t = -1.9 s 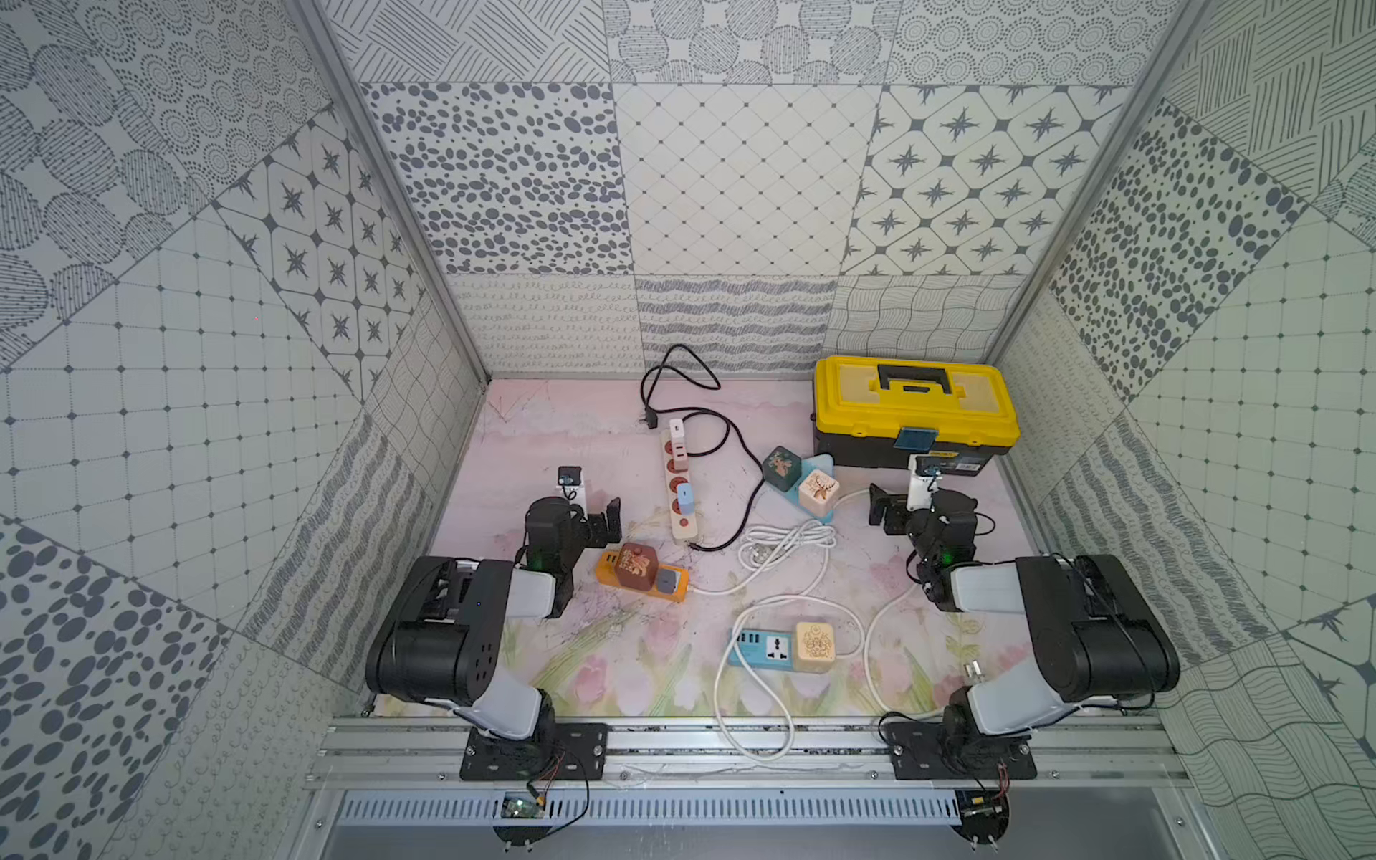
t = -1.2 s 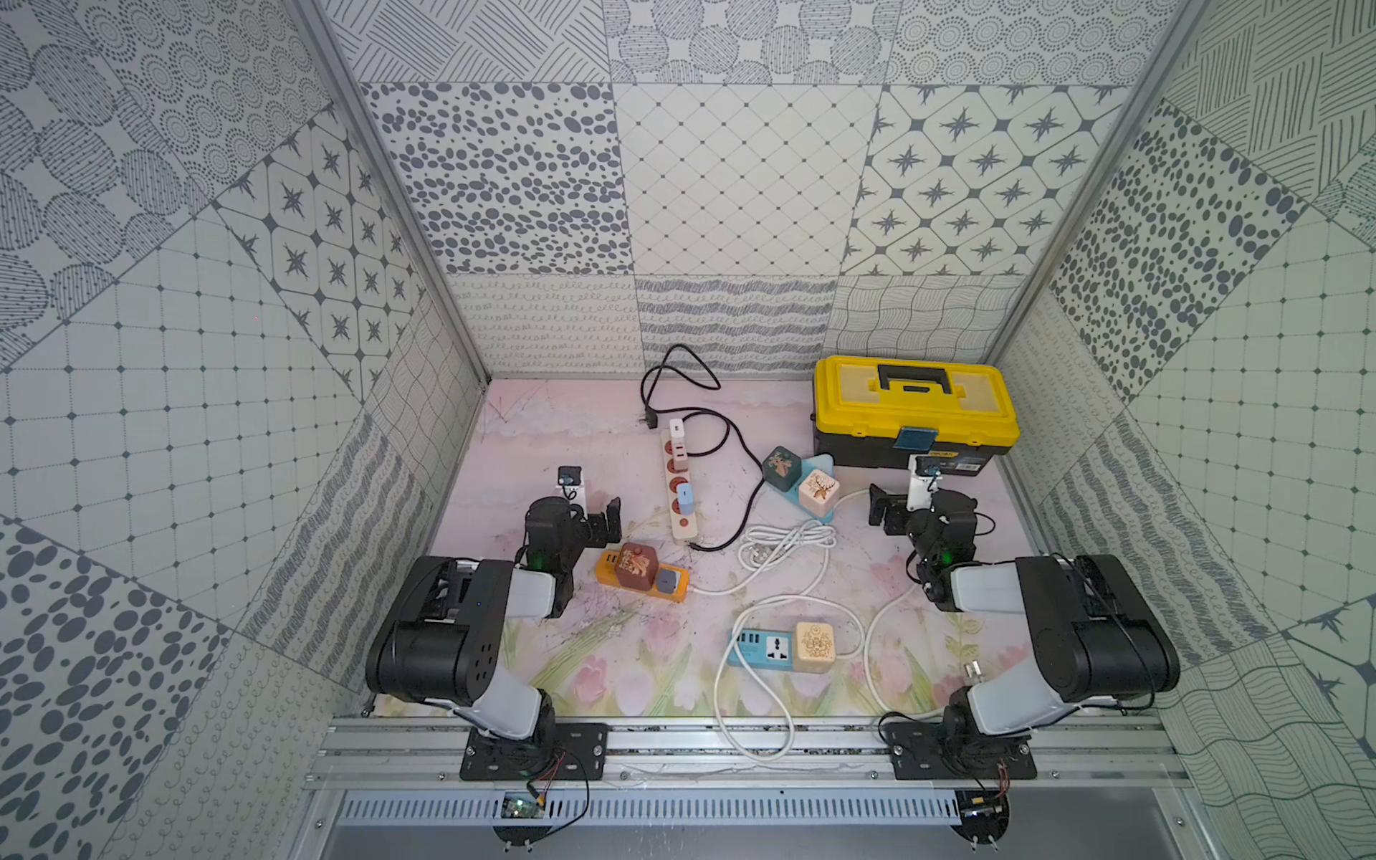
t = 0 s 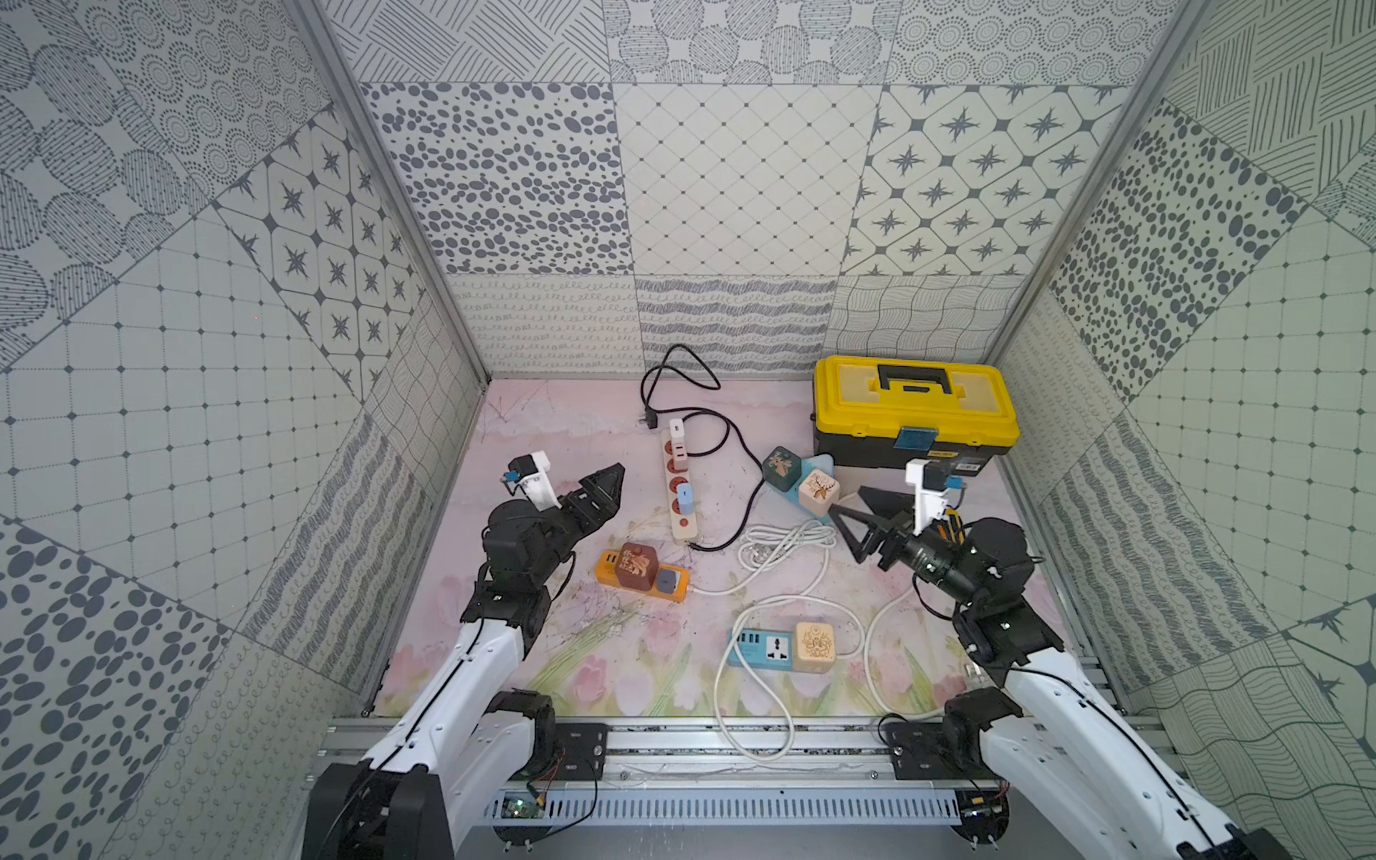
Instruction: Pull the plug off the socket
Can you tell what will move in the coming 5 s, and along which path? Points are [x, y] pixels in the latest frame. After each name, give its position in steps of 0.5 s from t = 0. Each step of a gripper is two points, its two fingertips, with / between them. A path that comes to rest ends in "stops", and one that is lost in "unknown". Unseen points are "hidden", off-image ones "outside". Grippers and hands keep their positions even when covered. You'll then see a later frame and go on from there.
dark red cube adapter: [636, 565] [636, 565] [636, 565] [636, 565] [664, 569] [700, 570] [706, 568] [705, 566] [709, 565] [703, 572] [707, 560]
orange power strip: [643, 574] [643, 574] [643, 574] [643, 574] [667, 581] [702, 583] stops
left gripper: [621, 464]/[617, 507] [616, 472]/[613, 514] [605, 485]/[607, 524] [590, 507]/[596, 542] [606, 536]/[605, 563] [655, 557]/[655, 580] [673, 561]/[672, 584] [673, 556]/[671, 581] [677, 552]/[675, 578] stops
right gripper: [832, 503]/[858, 561] [711, 529]/[719, 584] [633, 543]/[634, 594] [630, 547]/[640, 590] [661, 550]/[672, 591] [703, 550]/[702, 590] [712, 549]/[707, 589] [708, 547]/[706, 586] [711, 547]/[709, 586] [705, 555]/[703, 594] [714, 544]/[706, 581]

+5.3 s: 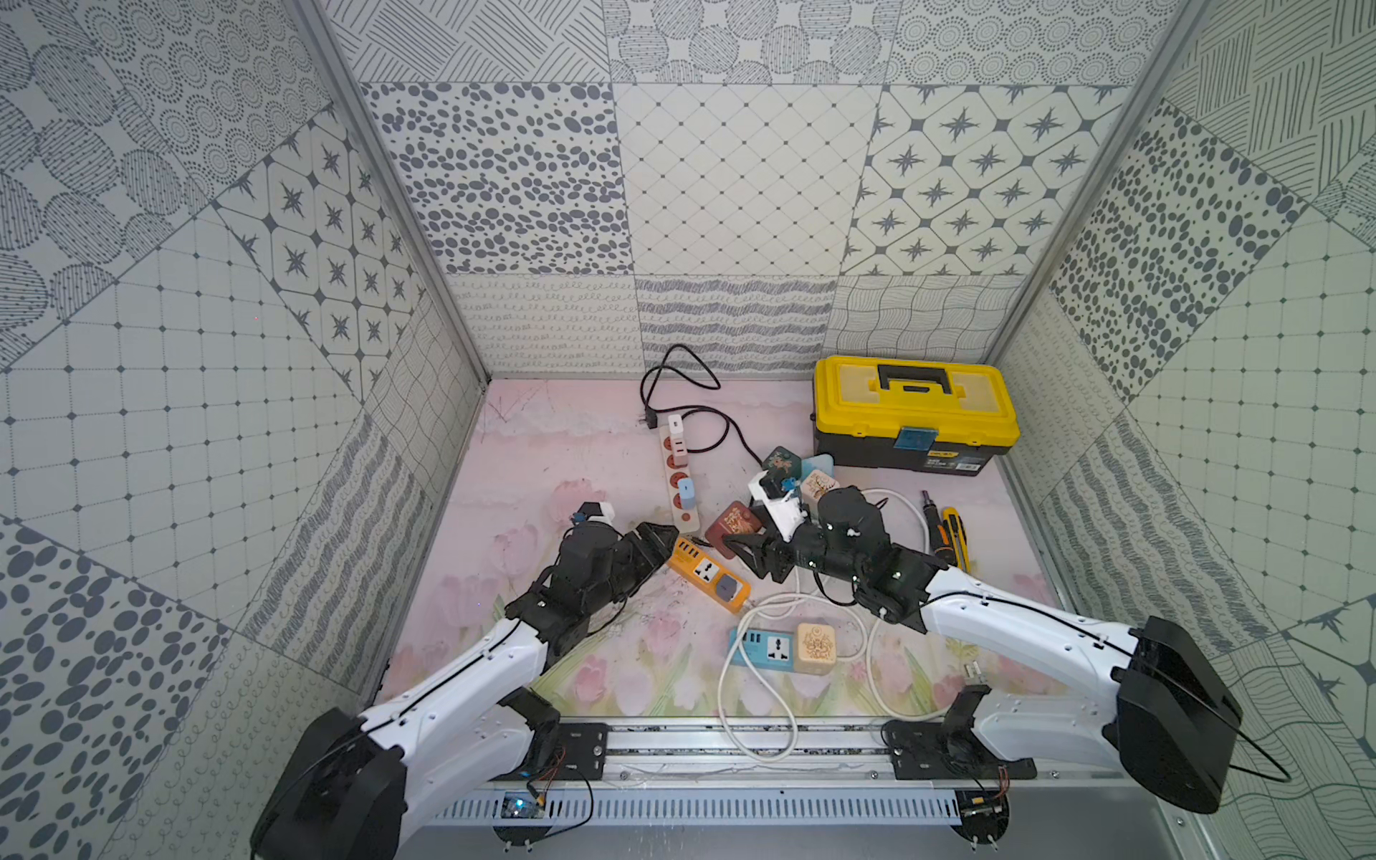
dark red cube adapter: [733, 527] [674, 525] [608, 506] [572, 501] [569, 505] [581, 501] stops
left gripper: [673, 527]/[669, 557] [648, 528]/[637, 576] [627, 534]/[616, 593] [622, 541]/[612, 601] [626, 543]/[617, 602] [641, 542]/[628, 598] [667, 540]/[651, 588] [688, 548]/[675, 578] stops
right gripper: [746, 512]/[729, 546] [688, 510]/[679, 536] [618, 491]/[615, 517] [579, 482]/[576, 508] [575, 488]/[574, 518] [631, 501]/[641, 538] [712, 524]/[741, 565] [740, 548]/[770, 589] [710, 580]/[731, 611] stops

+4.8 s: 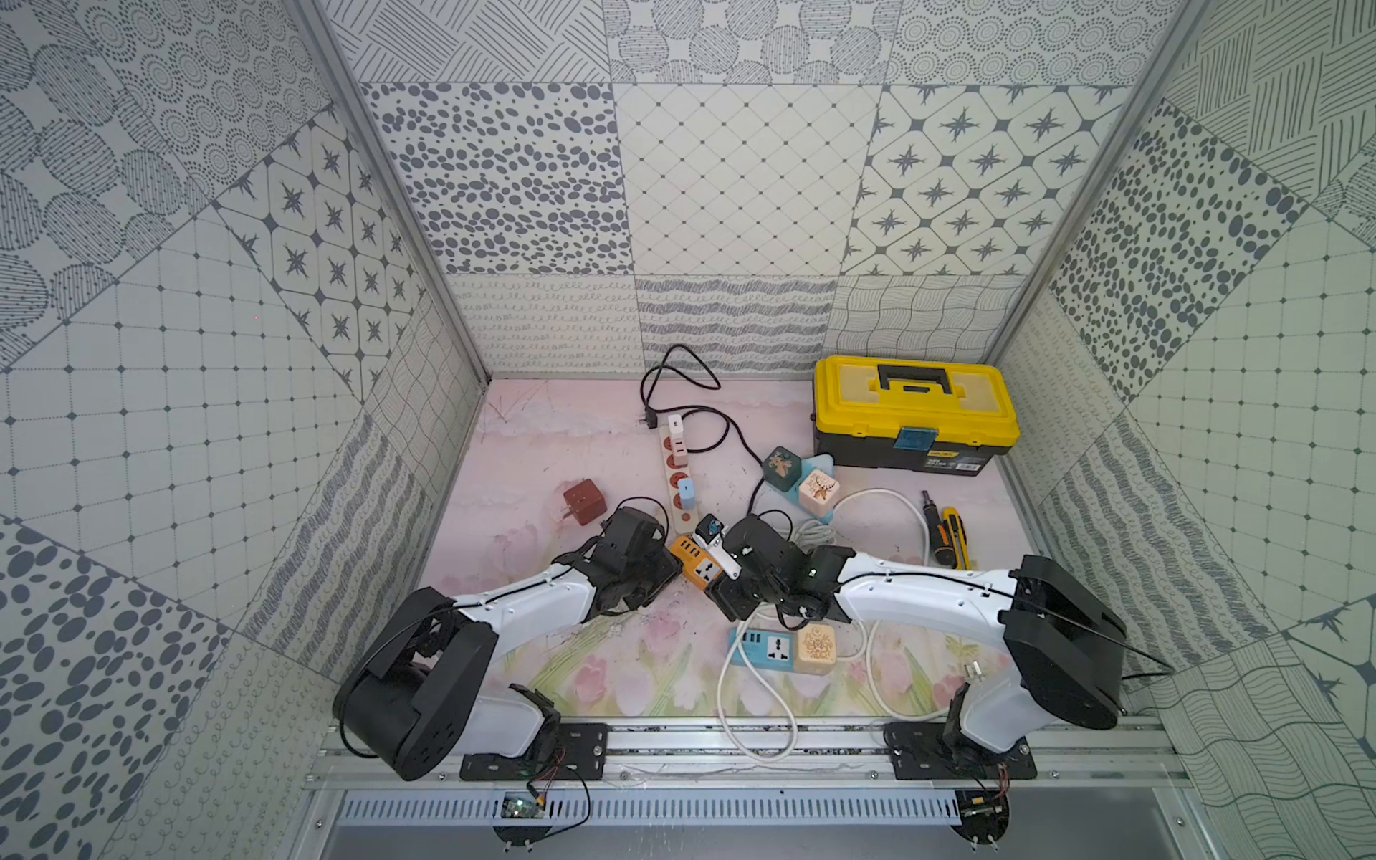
small grey plug: hidden hidden hidden hidden hidden hidden [756, 563] [709, 549] [646, 537] [596, 528] [598, 540]
left gripper: [679, 557]/[671, 580] [686, 553]/[675, 576] [686, 553]/[675, 576] [694, 546]/[683, 571] [700, 541]/[689, 568] [703, 538]/[691, 566] [695, 528]/[686, 555] [655, 503]/[643, 535] [613, 485]/[609, 521] [585, 499]/[589, 534] [592, 503]/[593, 541]
right gripper: [714, 587]/[733, 615] [716, 587]/[735, 615] [718, 587]/[737, 615] [718, 587]/[737, 615] [723, 583]/[742, 611] [732, 580]/[750, 606] [752, 556]/[767, 577] [706, 540]/[718, 561] [642, 526]/[652, 545] [594, 513]/[600, 534] [607, 527]/[618, 554]

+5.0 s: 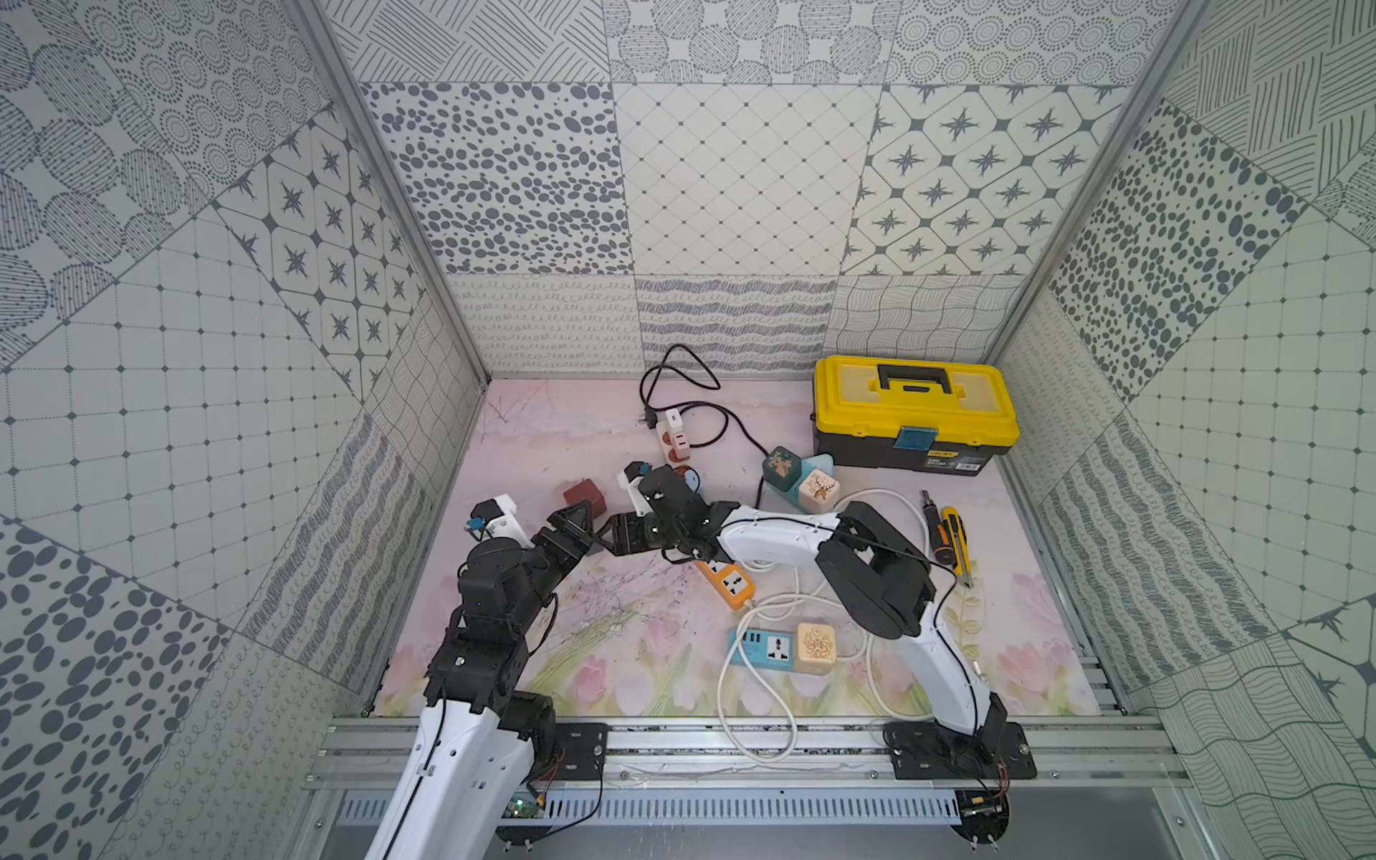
left gripper: [589, 503]/[591, 540] [657, 524]/[641, 564] [735, 584]/[708, 614] [746, 631]/[728, 652] [747, 633]/[734, 653] [752, 634]/[741, 654] [758, 634]/[747, 653] [764, 632]/[753, 651] [765, 631]/[754, 651] stops
right gripper: [600, 527]/[608, 553] [716, 545]/[748, 587] [809, 590]/[833, 639] [801, 626]/[821, 666] [786, 627]/[802, 666] [771, 628]/[784, 666] [774, 623]/[786, 663] [807, 623]/[814, 664] [789, 623]/[800, 664] [784, 621]/[799, 662] [791, 616]/[810, 659]

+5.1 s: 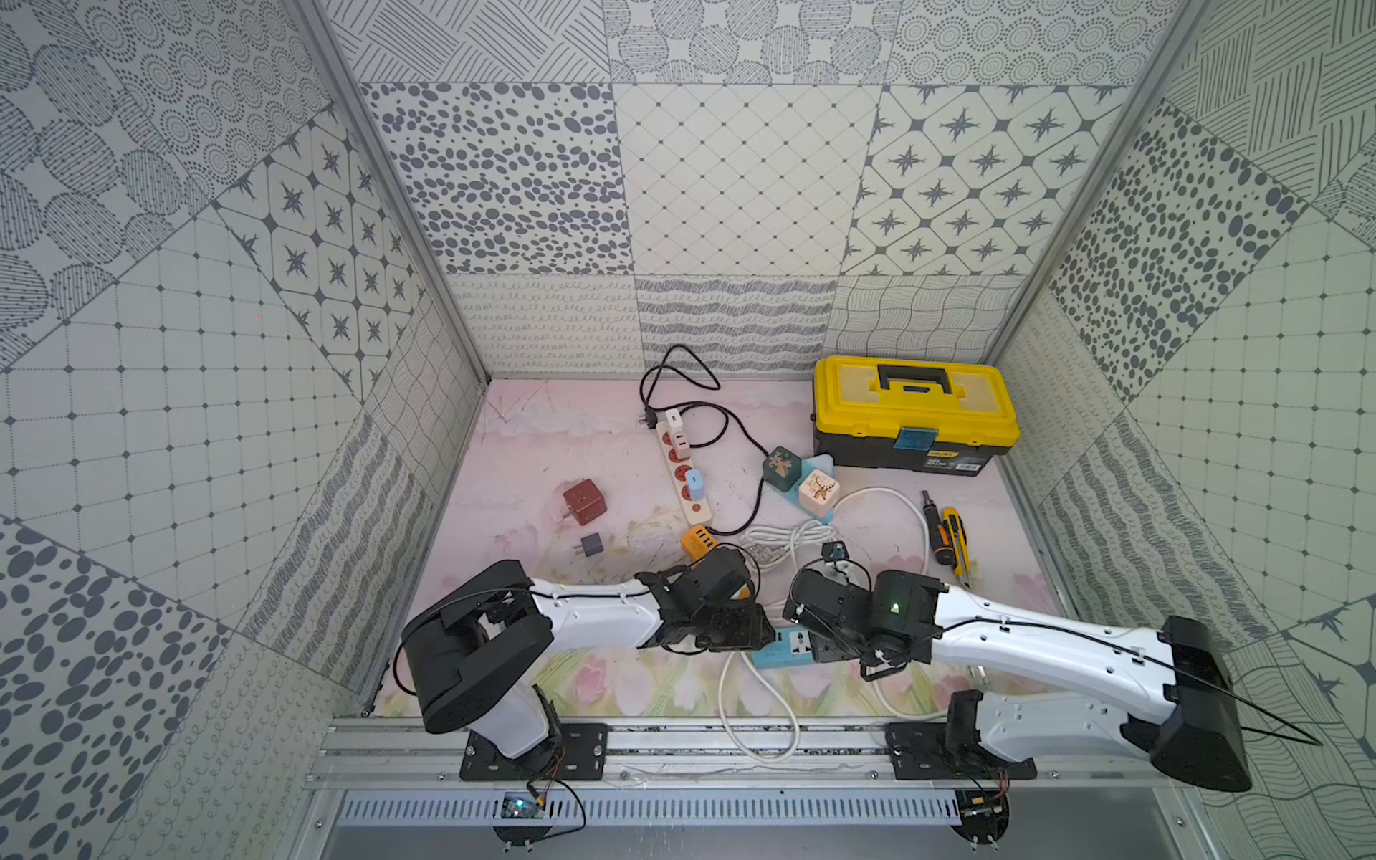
beige cube adapter: hidden hidden hidden hidden hidden [795, 565] [733, 544] hidden hidden hidden hidden
left gripper: [776, 630]/[763, 649] [774, 630]/[762, 651] [777, 627]/[764, 647] [778, 623]/[765, 644] [771, 604]/[757, 628] [733, 557]/[713, 599] [691, 525]/[667, 585] [692, 525]/[667, 585] [694, 525]/[668, 585] [710, 519]/[688, 570] [736, 503]/[722, 534]
right gripper: [793, 615]/[813, 658] [795, 615]/[814, 657] [806, 606]/[817, 648] [797, 607]/[815, 649] [823, 593]/[834, 631] [786, 552]/[804, 586] [724, 531]/[746, 562] [716, 532]/[742, 571] [708, 533]/[738, 580] [750, 531]/[776, 577] [787, 522]/[806, 567]

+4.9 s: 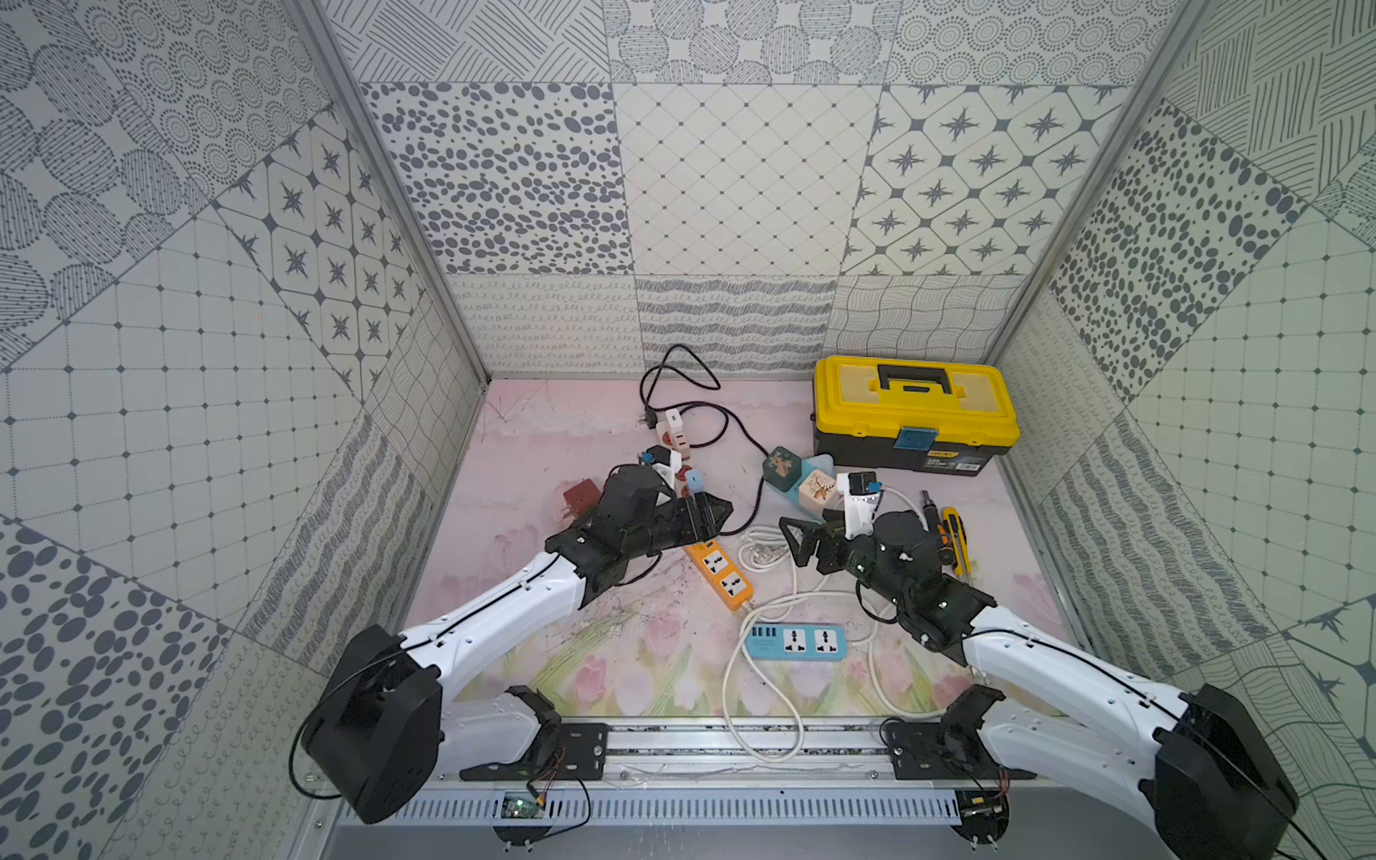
orange power strip: [720, 568] [720, 568] [720, 568] [718, 569] [707, 578] [692, 580] stops
dark green cube adapter: [783, 467] [783, 467] [783, 467] [780, 473] [770, 505] [768, 520] hidden hidden hidden hidden hidden
pale pink cube adapter: [819, 490] [819, 490] [819, 490] [818, 496] [811, 525] [808, 540] [815, 544] [810, 546] [808, 542] stops
light blue adapter base strip: [802, 488] [802, 488] [802, 488] [800, 494] [791, 522] [789, 537] [793, 535] [791, 535] [788, 532] stops
coiled white cable: [785, 546] [785, 546] [785, 546] [783, 550] [774, 568] stops
left gripper: [731, 503]/[716, 535] [755, 501]/[744, 529] [749, 513]/[735, 543] [742, 526]/[727, 556] [742, 531]/[727, 565] [778, 531]/[763, 565] [800, 514]/[785, 548] stops
right gripper: [780, 520]/[800, 565] [815, 529]/[830, 574] [818, 489]/[828, 533] [816, 479]/[823, 522] [813, 510]/[819, 553] [808, 525]/[815, 572] [806, 540]/[832, 578] [811, 537]/[836, 568] [803, 531]/[822, 559] [797, 521]/[816, 547] [794, 522]/[815, 547]

